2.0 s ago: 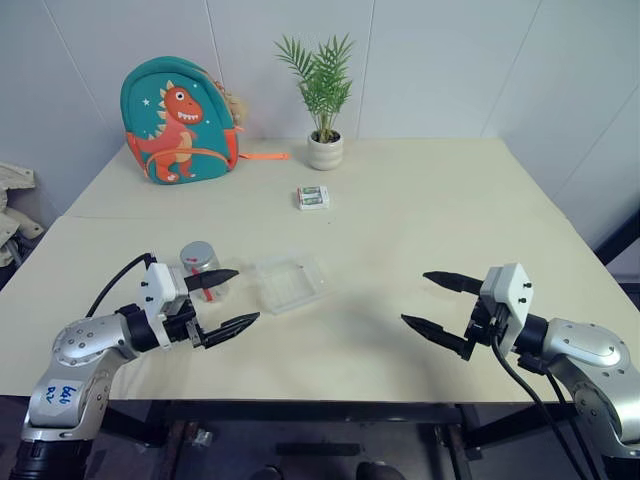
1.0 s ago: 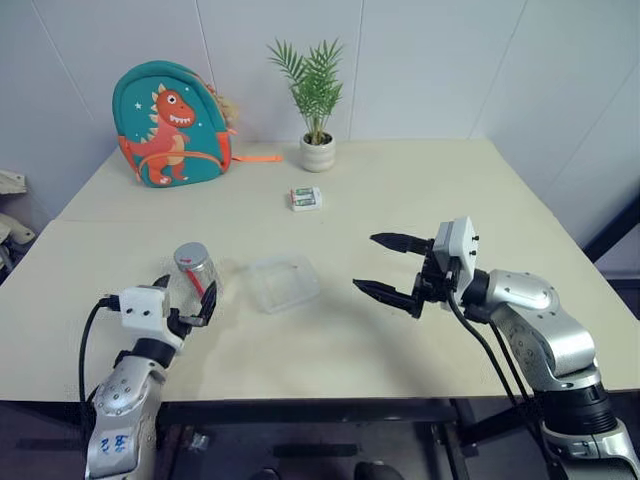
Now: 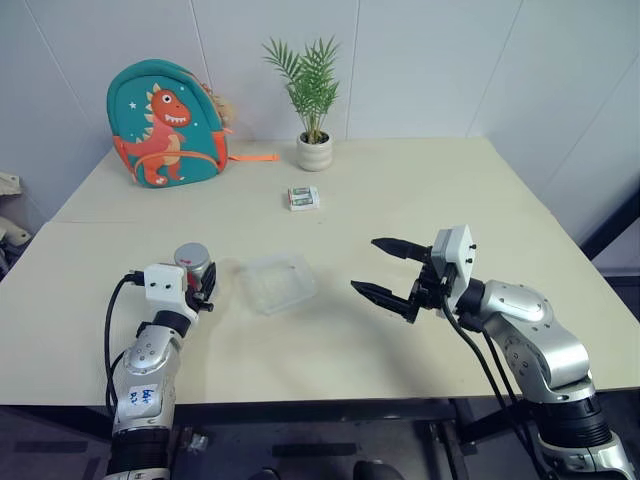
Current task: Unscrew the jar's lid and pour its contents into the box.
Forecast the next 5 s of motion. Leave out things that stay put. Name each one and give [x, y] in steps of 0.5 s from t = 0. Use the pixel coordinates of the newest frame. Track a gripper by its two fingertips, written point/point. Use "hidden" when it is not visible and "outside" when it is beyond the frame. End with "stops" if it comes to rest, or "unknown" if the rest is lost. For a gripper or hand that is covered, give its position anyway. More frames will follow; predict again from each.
silver jar with red stripe: [197, 275] [233, 269] [295, 286] [298, 287] [301, 286] [303, 286] [312, 295] [324, 309] [322, 306] [312, 299] [312, 297]
grey lid with red arrow: [191, 256] [226, 249] [293, 264] [296, 266] [299, 265] [301, 265] [312, 274] [325, 288] [322, 284] [310, 278] [310, 275]
left gripper: [180, 262]/[214, 262] [226, 255]/[255, 265] [295, 267]/[314, 290] [297, 269]/[316, 294] [300, 269]/[321, 294] [302, 269]/[323, 294] [314, 278]/[333, 305] [331, 290]/[347, 321] [328, 287]/[344, 318] [314, 280]/[331, 309] [314, 278]/[332, 306]
right gripper: [370, 241]/[350, 282] [348, 234]/[326, 276] [309, 232]/[286, 273] [296, 240]/[274, 278] [293, 242]/[271, 279] [292, 245]/[277, 273] [296, 258]/[292, 288] [299, 275]/[311, 311] [303, 265]/[304, 317] [292, 249]/[294, 301] [308, 237]/[305, 284]

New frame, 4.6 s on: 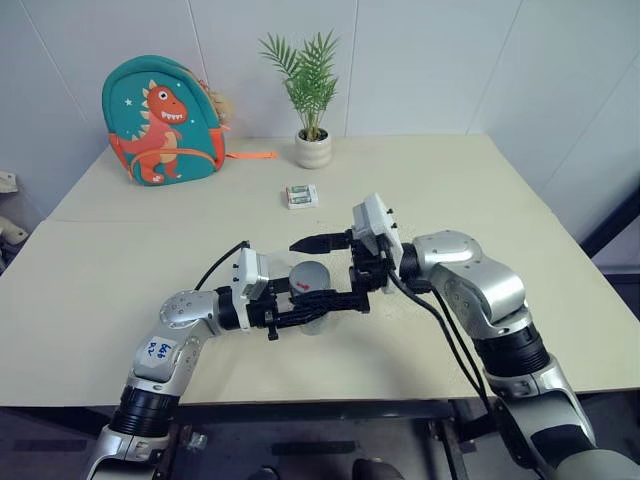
grey lid with red arrow: [310, 278] [309, 275] [309, 272] [312, 271] [313, 270] [314, 271] [315, 271] [315, 271] [315, 269] stops
left gripper: [314, 280]/[331, 309] [315, 277]/[333, 305] [315, 275]/[334, 302] [318, 275]/[337, 301] [319, 274]/[338, 300] [320, 274]/[339, 300] [321, 274]/[340, 300] [321, 274]/[340, 300] [321, 273]/[339, 299] stops
right gripper: [289, 248]/[289, 299] [313, 235]/[310, 281] [329, 224]/[324, 267] [317, 227]/[311, 271] [316, 232]/[307, 275] [343, 227]/[332, 264] [357, 224]/[345, 258] [323, 231]/[314, 270] [304, 244]/[295, 286] [319, 241]/[312, 283] [324, 239]/[318, 280]

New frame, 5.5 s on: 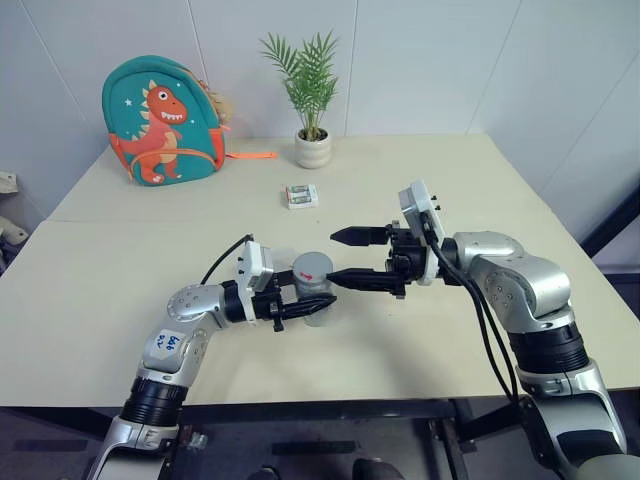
silver jar with red stripe: [315, 290] [318, 291] [318, 290] [318, 292] [307, 292] [290, 273] [260, 253] [228, 240] [226, 234] [235, 229] [244, 223]
grey lid with red arrow: [313, 268] [316, 268] [315, 255] [331, 218] [420, 263] [426, 287] stops
left gripper: [319, 272]/[337, 297] [322, 273]/[341, 298] [321, 271]/[340, 297] [321, 273]/[340, 299] [310, 274]/[329, 298] [292, 255]/[314, 275] [262, 237]/[285, 251] [230, 225]/[249, 232] [233, 232]/[239, 214] [241, 232]/[253, 213] [248, 232]/[266, 213]
right gripper: [330, 236]/[325, 276] [307, 246]/[304, 286] [304, 241]/[301, 271] [321, 205]/[315, 231] [414, 253]/[402, 268] [425, 259]/[409, 280] [419, 230]/[398, 269] [388, 213]/[374, 272] [383, 218]/[368, 270] [383, 215]/[365, 264] [384, 213]/[362, 258]

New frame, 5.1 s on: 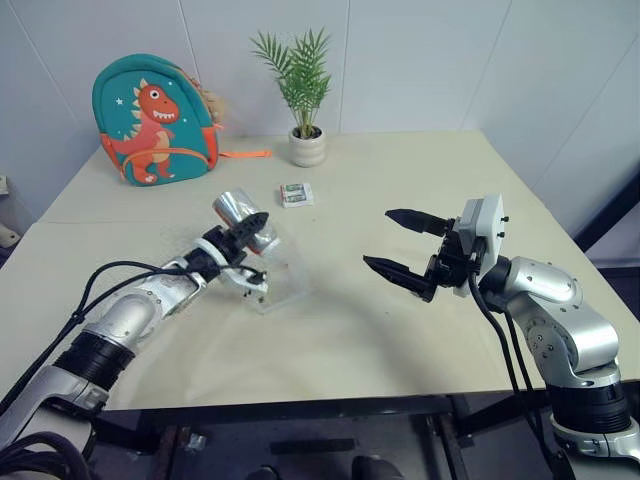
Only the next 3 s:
silver jar with red stripe: [246, 222] [191, 231] [139, 253] [125, 260] [123, 262] [121, 263] [118, 264]
left gripper: [250, 232]/[269, 213] [185, 229]/[208, 217] [124, 243]/[154, 239] [106, 257]/[145, 258] [104, 269]/[149, 283] [149, 261]/[185, 290] [221, 241]/[239, 286]
right gripper: [384, 212]/[362, 257] [379, 214]/[359, 260] [373, 215]/[355, 262] [370, 215]/[352, 261] [369, 221]/[352, 268] [386, 236]/[372, 284] [414, 254]/[404, 303]

